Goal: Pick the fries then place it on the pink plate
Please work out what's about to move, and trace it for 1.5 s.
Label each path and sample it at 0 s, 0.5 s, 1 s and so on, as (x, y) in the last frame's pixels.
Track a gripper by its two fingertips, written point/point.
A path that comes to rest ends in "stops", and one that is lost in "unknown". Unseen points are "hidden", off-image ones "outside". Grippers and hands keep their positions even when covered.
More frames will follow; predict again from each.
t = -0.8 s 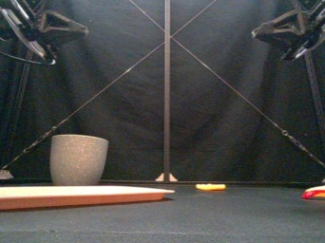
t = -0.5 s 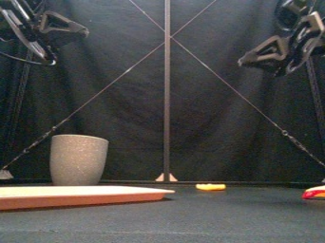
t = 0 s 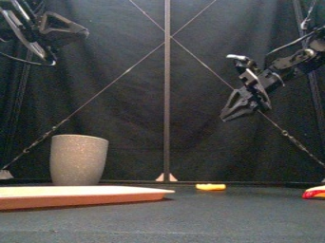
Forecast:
left gripper: (88, 32)/(87, 35) (89, 43)/(88, 45) (88, 45)/(87, 47) (90, 49)/(89, 51)
right gripper: (224, 121)/(221, 117) (215, 159)/(203, 151) (220, 182)/(205, 180) (221, 187)/(206, 185)

